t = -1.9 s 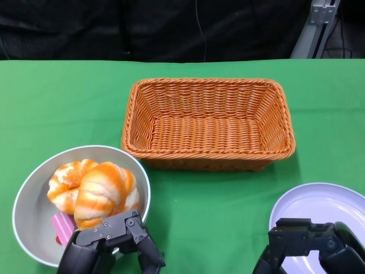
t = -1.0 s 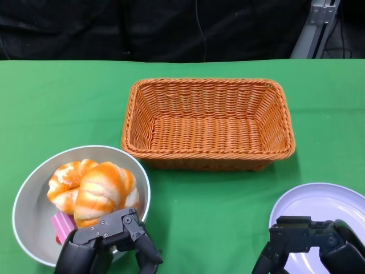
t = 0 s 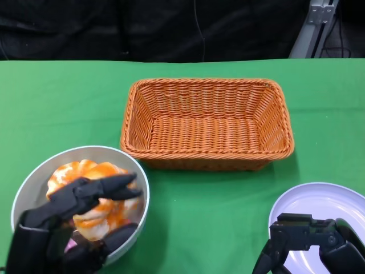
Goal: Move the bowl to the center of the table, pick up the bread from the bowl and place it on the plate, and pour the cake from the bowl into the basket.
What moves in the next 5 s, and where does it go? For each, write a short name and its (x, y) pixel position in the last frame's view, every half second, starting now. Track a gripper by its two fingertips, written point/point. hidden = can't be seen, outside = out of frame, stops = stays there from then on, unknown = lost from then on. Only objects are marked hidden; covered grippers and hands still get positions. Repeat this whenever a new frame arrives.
pale gray-green bowl: (82, 208) (82, 208) (82, 208) (82, 208) (82, 208) (83, 208) (93, 208) (108, 209) (133, 211) (158, 212) (178, 213)
orange-striped puffy bread: (106, 200) (106, 200) (106, 200) (106, 200) (106, 200) (108, 200) (117, 201) (132, 202) (156, 205) (180, 207) (202, 207)
twisted ring bread: (79, 187) (79, 187) (79, 187) (79, 187) (79, 187) (81, 187) (90, 187) (105, 189) (128, 190) (151, 192) (170, 194)
purple striped cake slice: (67, 232) (67, 232) (67, 232) (67, 232) (67, 232) (68, 232) (77, 233) (91, 234) (113, 235) (136, 237) (157, 239)
chocolate cake slice: (94, 243) (94, 243) (94, 243) (94, 243) (94, 243) (95, 243) (104, 244) (118, 244) (142, 246) (165, 247) (186, 246)
salmon pink cake slice: hidden hidden (119, 223) (119, 223) (119, 223) (121, 223) (129, 224) (142, 225) (165, 228) (187, 230) (207, 230)
left gripper: (137, 225)/(136, 176) (98, 209)/(78, 144) (59, 194)/(20, 111) (49, 198)/(5, 124) (46, 205)/(7, 149) (50, 204)/(22, 165) (56, 202)/(38, 170) (70, 201)/(57, 174) (93, 201)/(81, 176) (116, 201)/(106, 177) (136, 209)/(126, 181)
right gripper: (271, 267)/(252, 273) (271, 267)/(252, 273) (271, 267)/(253, 273) (271, 267)/(253, 273) (271, 267)/(253, 273) (271, 267)/(253, 273) (272, 269)/(254, 273) (272, 269)/(254, 273) (272, 269)/(254, 273) (272, 268)/(254, 273) (277, 247)/(260, 252)

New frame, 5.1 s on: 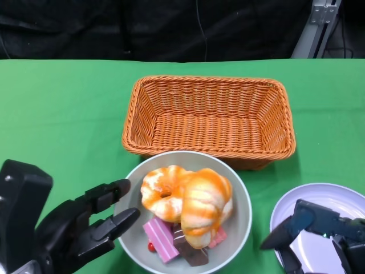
pale gray-green bowl: (182, 214) (196, 214) (206, 214) stops
orange-striped puffy bread: (206, 207) (220, 208) (229, 212) (231, 212) (232, 212) (231, 215) (229, 217) (235, 209) (241, 200) (263, 198) (290, 197)
twisted ring bread: (173, 194) (187, 194) (198, 195) (200, 196) (201, 195) (202, 195) stops
purple striped cake slice: (161, 240) (172, 239) (180, 237) stops
chocolate cake slice: (190, 246) (201, 246) (208, 247) stops
salmon pink cake slice: (210, 229) (221, 231) (227, 233) (229, 234) (231, 234) (232, 235) (232, 235) (232, 234) stops
left gripper: (140, 211)/(129, 182) (153, 210)/(144, 180) (167, 210)/(155, 176) (161, 212)/(149, 173) (145, 215)/(132, 175) (140, 213)/(125, 172) (135, 212)/(117, 169) (136, 213)/(120, 171) stops
right gripper: (278, 243)/(261, 247) (264, 228)/(250, 185) (226, 238)/(198, 163) (230, 242)/(186, 171) (237, 244)/(186, 178) (235, 238)/(190, 191) (233, 232)/(194, 203) (241, 222)/(209, 198) (249, 212)/(223, 193) (272, 212)/(247, 191) (298, 214)/(273, 189)

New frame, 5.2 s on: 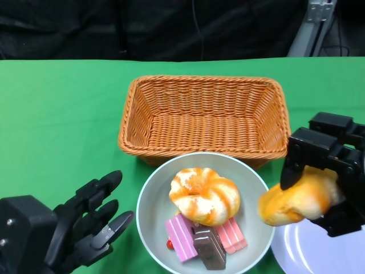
orange-striped puffy bread: (301, 196) (326, 203) (346, 218) (358, 229) (356, 231) (347, 230) (344, 229) stops
left gripper: (133, 212)/(120, 171) (132, 211)/(120, 169) (130, 211)/(118, 169) (129, 212)/(117, 169) (128, 213)/(115, 170) (126, 215)/(114, 171) (126, 217)/(115, 172) (128, 219)/(117, 175) (129, 221)/(120, 177) (133, 221)/(121, 176) (136, 221)/(124, 175)
right gripper: (308, 215)/(283, 188) (331, 220)/(305, 195) (349, 231)/(324, 210) (359, 240)/(336, 224) (350, 242)/(328, 207) (330, 242)/(307, 174) (297, 236)/(274, 151) (260, 235)/(231, 151) (222, 235)/(189, 150) (219, 238)/(185, 167) (217, 238)/(185, 181)

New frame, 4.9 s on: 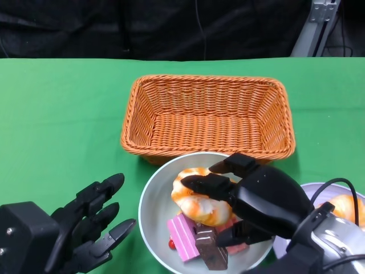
orange-striped puffy bread: (344, 229) (344, 229) (344, 229) (344, 229) (344, 229) (344, 229) (344, 229) (342, 228) (340, 227) (338, 227) (335, 228)
twisted ring bread: (207, 196) (210, 194) (212, 190) (214, 188) (220, 184) (262, 164) (313, 169) (313, 191) (313, 213) (310, 228) (296, 219)
right gripper: (216, 241)/(181, 181) (218, 227)/(194, 187) (221, 217)/(202, 193) (227, 220)/(202, 193) (240, 220)/(210, 191) (275, 203)/(249, 170) (319, 208)/(297, 171) (320, 231)/(294, 188) (320, 253)/(291, 205) (319, 271)/(288, 215) (313, 270)/(283, 198)

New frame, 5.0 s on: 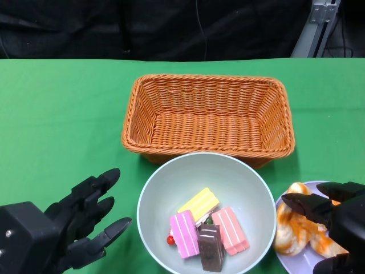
pale gray-green bowl: (206, 215) (206, 215) (206, 215) (206, 215) (206, 215) (206, 215) (206, 215) (206, 215) (206, 215) (205, 215) (194, 217)
twisted ring bread: (297, 219) (296, 219) (295, 219) (295, 219) (295, 219) (295, 219) (295, 219) (295, 219) (295, 219) (294, 219) (285, 216)
chocolate cake slice: (210, 248) (210, 248) (210, 248) (210, 248) (210, 248) (210, 248) (210, 248) (210, 248) (210, 248) (209, 248) (202, 249)
left gripper: (131, 219)/(119, 169) (131, 219)/(118, 168) (133, 220)/(121, 156) (129, 232)/(134, 158) (127, 235)/(151, 169) (126, 229)/(163, 182) (129, 230)/(172, 194) (134, 234)/(180, 206) (142, 237)/(189, 215) (146, 241)/(191, 222) (139, 244)/(180, 228)
right gripper: (313, 271)/(282, 197) (317, 265)/(294, 210) (302, 251)/(284, 195) (292, 235)/(279, 208) (307, 225)/(286, 227) (321, 223)/(296, 236) (324, 224)/(299, 237) (324, 224)/(299, 238) stops

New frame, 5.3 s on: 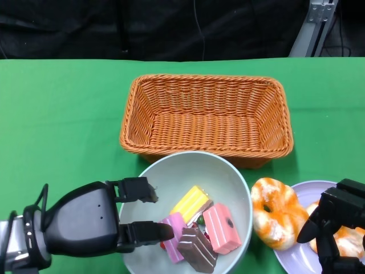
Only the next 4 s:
pale gray-green bowl: (186, 217) (183, 217) (185, 217) (194, 214) (198, 214) (198, 214) (199, 214) (203, 211) (209, 208)
orange-striped puffy bread: (335, 230) (336, 230) (338, 231) (342, 233) (344, 234) (344, 234) (344, 234) (345, 235) (346, 237)
twisted ring bread: (279, 214) (279, 214) (280, 214) (285, 214) (286, 214) (286, 214) (287, 214) (290, 210) (293, 204)
purple striped cake slice: (175, 237) (173, 238) (173, 237) (177, 235) (178, 235) (178, 235) (178, 235) (182, 232) (190, 228)
chocolate cake slice: (197, 250) (196, 250) (197, 249) (202, 246) (204, 245) (204, 245) (205, 245) (210, 242) (218, 235)
salmon pink cake slice: (222, 228) (219, 227) (219, 226) (222, 227) (224, 228) (224, 228) (224, 228) (228, 223) (234, 215)
yellow striped cake slice: (192, 206) (189, 205) (189, 205) (192, 205) (193, 205) (193, 205) (193, 205) (197, 202) (202, 197)
left gripper: (135, 245)/(173, 232) (133, 249)/(173, 235) (132, 246)/(174, 229) (132, 232)/(176, 212) (115, 235)/(163, 214) (116, 244)/(165, 225) (125, 245)/(171, 231) (133, 243)/(171, 234) (147, 241)/(174, 238)

